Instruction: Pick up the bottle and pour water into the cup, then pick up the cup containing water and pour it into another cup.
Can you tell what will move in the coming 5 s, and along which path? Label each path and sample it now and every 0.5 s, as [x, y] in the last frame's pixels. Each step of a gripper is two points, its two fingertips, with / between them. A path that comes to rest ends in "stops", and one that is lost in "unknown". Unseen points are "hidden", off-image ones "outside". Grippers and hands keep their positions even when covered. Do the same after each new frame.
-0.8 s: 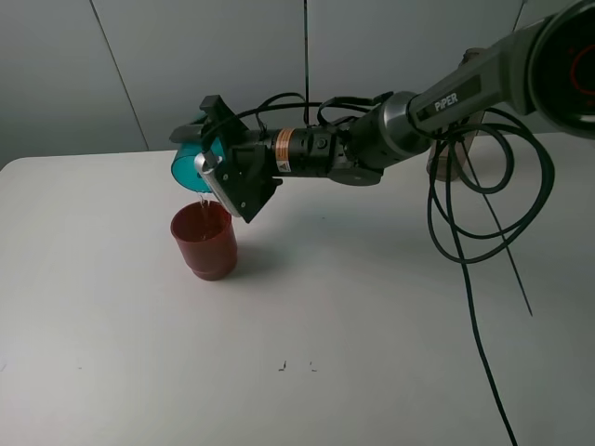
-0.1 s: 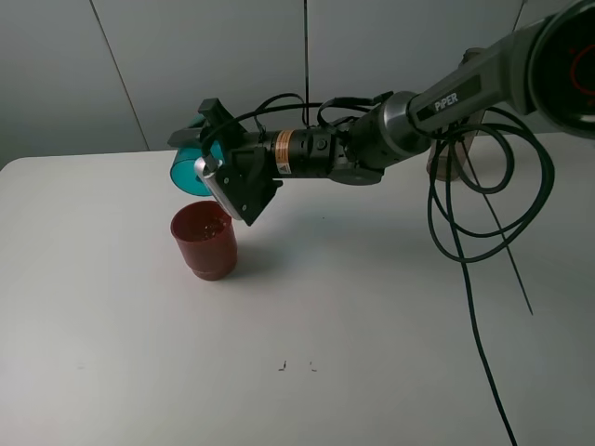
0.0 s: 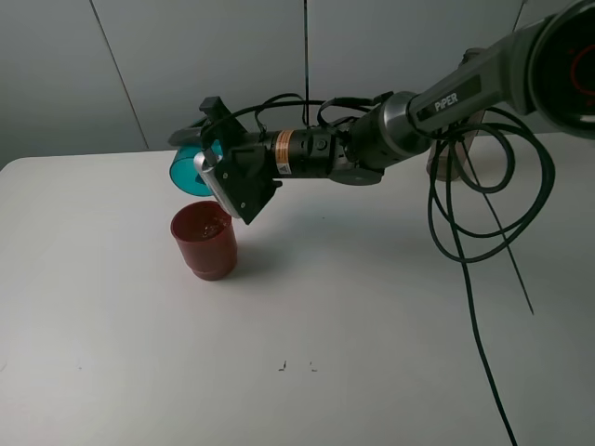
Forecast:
teal translucent cup: [197, 161] [194, 123] [240, 107] [284, 100] [307, 126] [322, 142] [327, 147] stops
black robot gripper: [168, 141]/[192, 169] [175, 154]/[192, 107] [214, 134]/[225, 99] [252, 122]/[258, 100] [277, 145]/[284, 124] [292, 160]/[300, 140] [297, 167]/[305, 146] [303, 174]/[307, 155] [309, 181]/[309, 164] [316, 187]/[311, 173] [372, 174]/[381, 151]

